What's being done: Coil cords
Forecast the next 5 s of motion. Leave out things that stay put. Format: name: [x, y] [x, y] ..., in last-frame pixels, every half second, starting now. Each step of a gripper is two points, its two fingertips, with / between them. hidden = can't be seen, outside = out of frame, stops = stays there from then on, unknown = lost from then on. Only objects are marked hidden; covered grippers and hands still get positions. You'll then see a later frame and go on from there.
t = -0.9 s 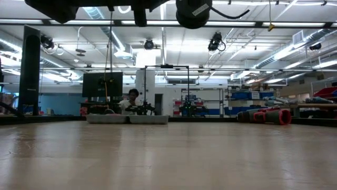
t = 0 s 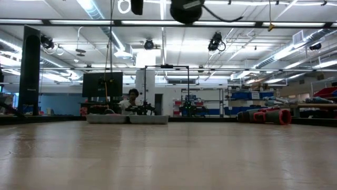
robot's left gripper: outside outside outside outside outside [73, 48]/[73, 48] [72, 47]/[72, 47] [52, 82]/[51, 82] [42, 82]/[42, 82] [45, 45]/[45, 45] [45, 44]/[45, 44]
robot's right gripper: outside [201, 11]/[200, 14] [220, 78]/[220, 80] outside outside outside outside outside outside outside/[315, 1] [331, 18]/[315, 31]

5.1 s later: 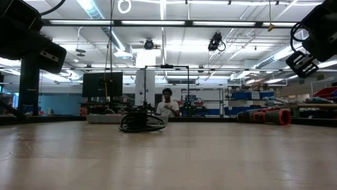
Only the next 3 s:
robot's left gripper: [45, 44]/[45, 44] [48, 20]/[48, 20] [48, 5]/[48, 5] stops

